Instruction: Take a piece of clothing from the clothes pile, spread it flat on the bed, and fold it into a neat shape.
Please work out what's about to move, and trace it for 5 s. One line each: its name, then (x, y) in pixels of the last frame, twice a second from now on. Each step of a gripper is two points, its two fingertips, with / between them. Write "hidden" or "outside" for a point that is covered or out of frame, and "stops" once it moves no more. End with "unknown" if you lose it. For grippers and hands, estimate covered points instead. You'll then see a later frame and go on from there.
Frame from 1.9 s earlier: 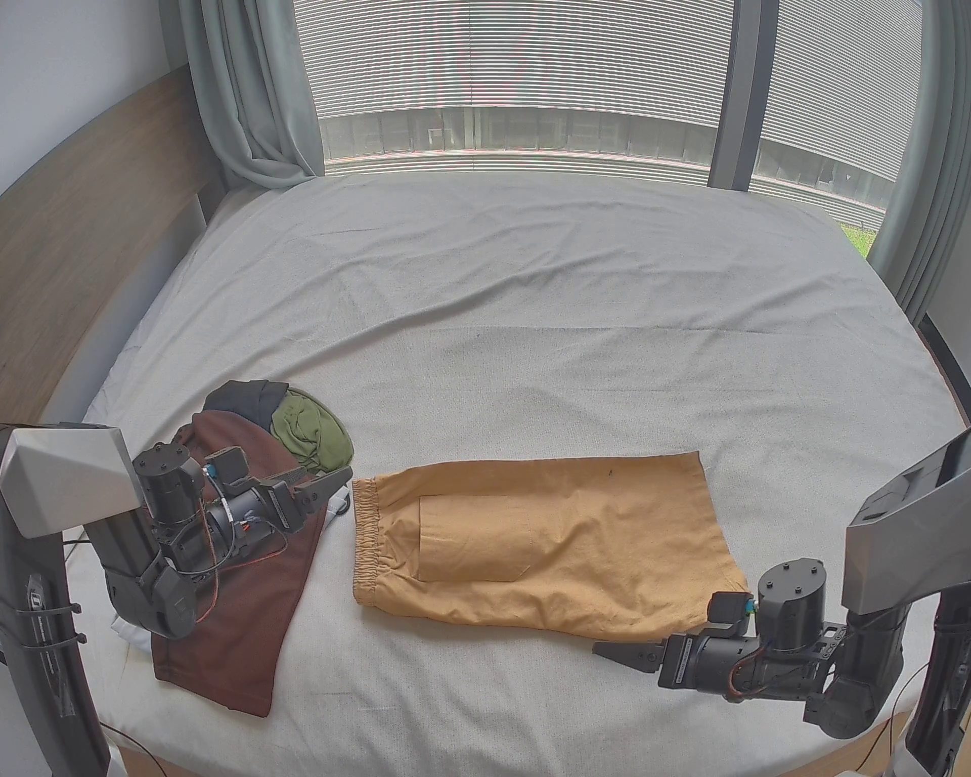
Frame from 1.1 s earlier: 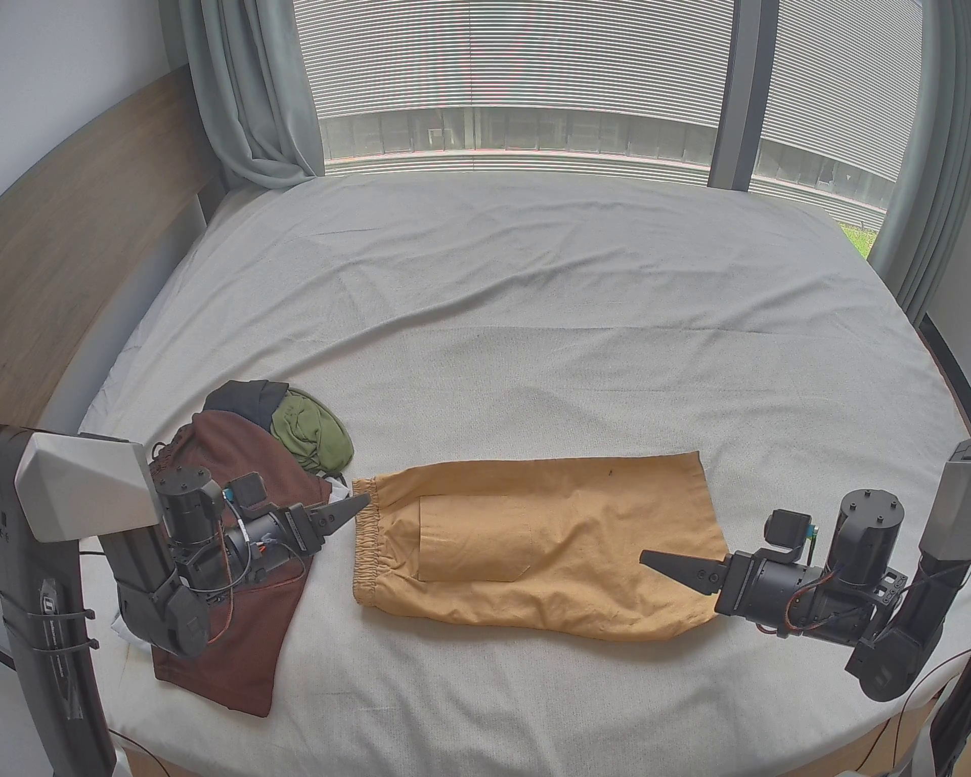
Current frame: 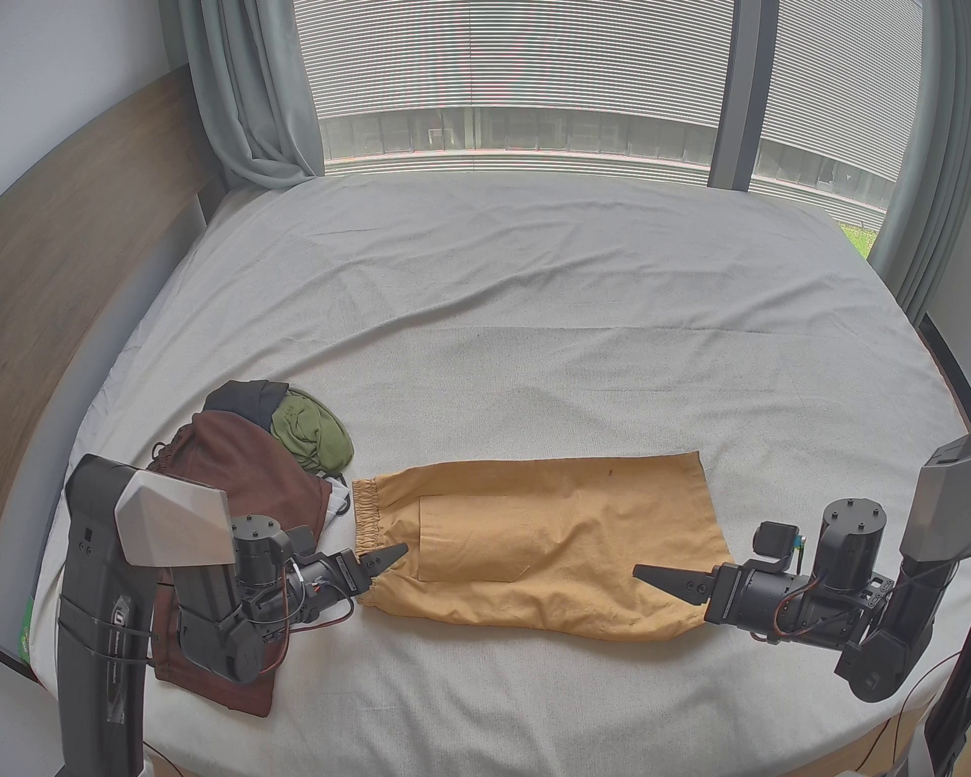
tan shorts: (552, 546) (552, 546) (551, 546) (540, 544) (519, 541) (496, 545) (479, 551) (490, 550) (514, 549) (534, 547) (544, 546)
robot's left gripper: (361, 559)/(404, 545) (374, 552)/(415, 532) (391, 545)/(396, 543) (372, 531)/(377, 529) (352, 515)/(356, 512) (327, 523)/(331, 520) (309, 526)/(313, 524) (351, 515)/(355, 512) (404, 491)/(409, 489) (451, 494)/(456, 492) (474, 489)/(479, 487)
robot's right gripper: (639, 566)/(676, 572) (638, 565)/(676, 572) (638, 569)/(677, 574) (641, 569)/(679, 575) (639, 574)/(678, 580) (636, 579)/(675, 584) (634, 583)/(675, 587) (635, 583)/(675, 587) (637, 580)/(677, 585) (653, 567)/(692, 572) (670, 547)/(709, 554)

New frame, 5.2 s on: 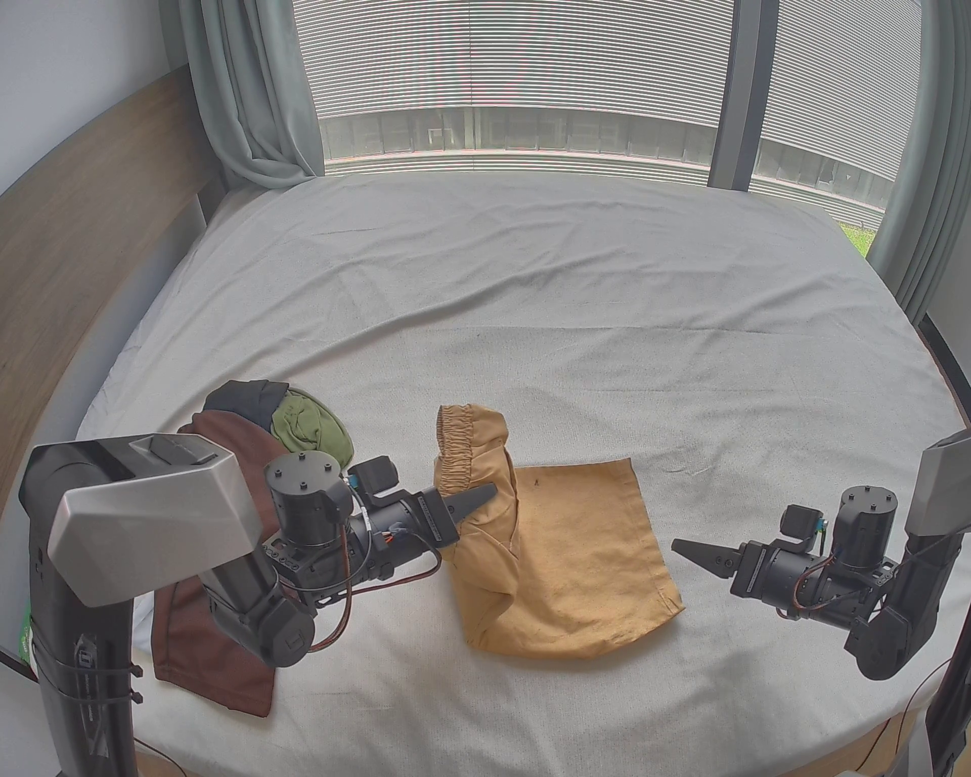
tan shorts: (548, 546) (560, 547) (567, 552) (571, 562) stops
robot's left gripper: (491, 488)/(496, 487) (534, 484)/(539, 482) (560, 503)/(565, 501) (541, 516)/(585, 497) (510, 510)/(556, 494) (422, 490)/(468, 482) (330, 468)/(366, 460) (283, 482)/(322, 509) (279, 506)/(319, 552) (285, 521)/(324, 570) (287, 528)/(325, 575)
robot's right gripper: (679, 538)/(717, 546) (688, 523)/(725, 533) (694, 515)/(730, 527) (694, 515)/(730, 527) (690, 522)/(727, 533) (685, 531)/(723, 542) (679, 541)/(718, 549) (672, 554)/(712, 561) (664, 580)/(705, 586) (653, 595)/(696, 601) (635, 604)/(678, 612)

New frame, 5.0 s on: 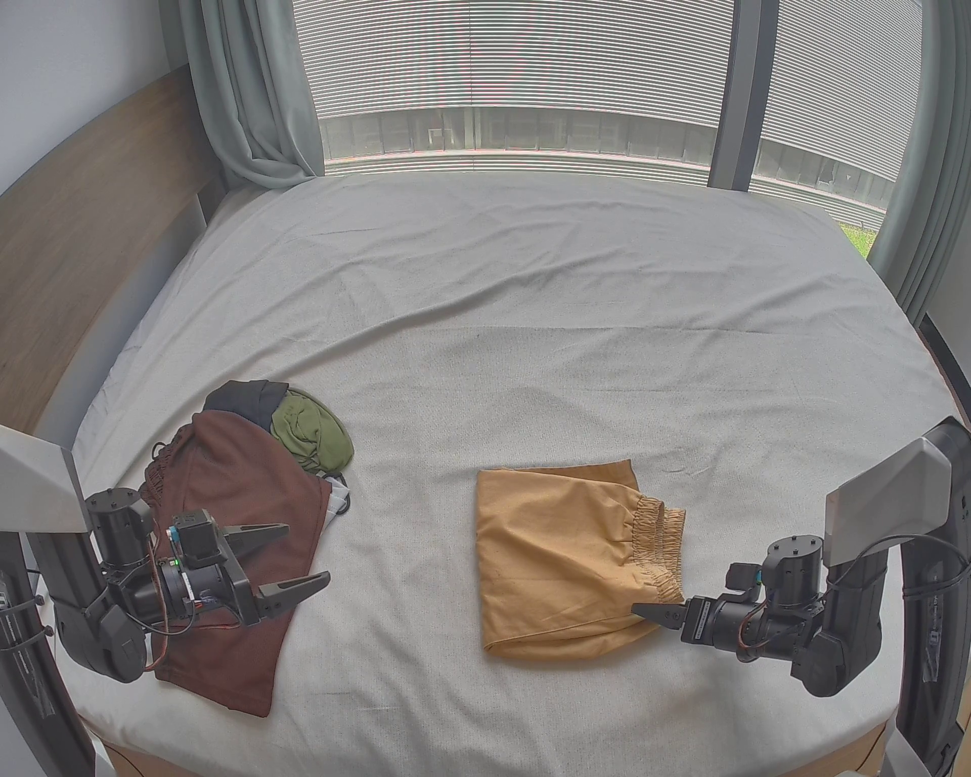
tan shorts: (575, 562) (575, 562) (575, 562) (574, 561) (570, 557) (560, 543) (549, 512) (538, 473) (525, 438) (519, 414) (514, 398)
robot's right gripper: (635, 604)/(678, 612) (617, 589)/(661, 604) (622, 592)/(654, 604) (631, 600)/(639, 602) (623, 569)/(630, 572) (602, 537)/(609, 540) (593, 476)/(599, 479) (577, 424)/(584, 428) (563, 389)/(569, 393) (557, 365)/(563, 369) (549, 351)/(555, 354)

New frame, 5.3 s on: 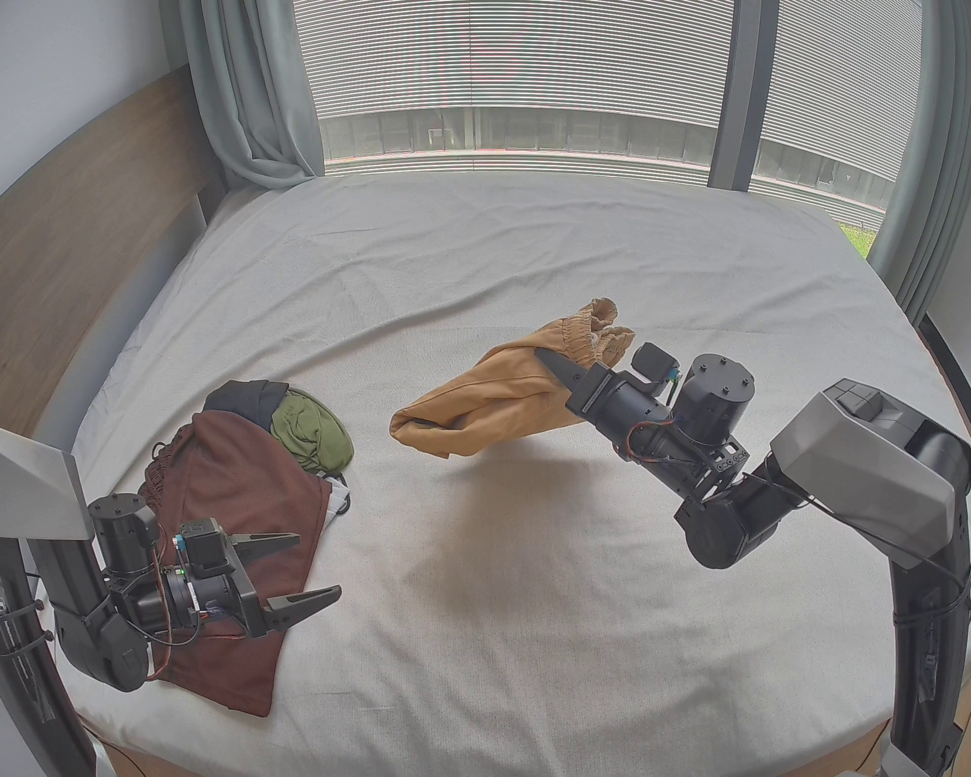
tan shorts: (511, 388) (508, 358) (513, 420) (521, 458) (525, 469) stops
robot's right gripper: (542, 345)/(548, 349) (538, 324)/(544, 329) (551, 409)/(557, 412) (573, 480)/(580, 482) (566, 511)/(573, 513) (551, 515)/(594, 526) (512, 574)/(559, 576) (517, 468)/(555, 484) (553, 456)/(587, 475) (557, 489)/(592, 506) (591, 430)/(630, 445)

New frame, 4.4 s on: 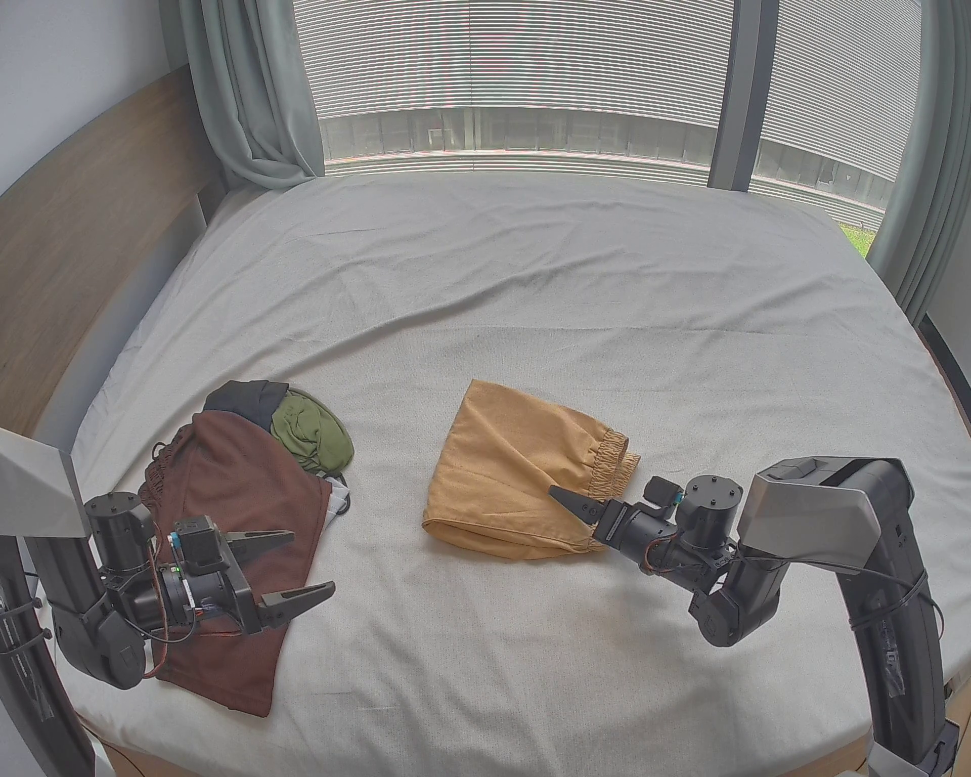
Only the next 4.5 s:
robot's left gripper: (291, 535)/(329, 584) (298, 536)/(331, 594) (319, 562)/(336, 678) (271, 603)/(284, 739) (188, 696)/outside outside (66, 681)/outside (48, 630)/(109, 695) (42, 646)/(112, 689) (41, 649)/(111, 689)
robot's right gripper: (555, 489)/(589, 506) (578, 433)/(615, 451) (677, 461)/(729, 445) (770, 489)/(816, 458) (855, 518)/(891, 473) (903, 615)/(941, 565) (915, 645)/(965, 607) stops

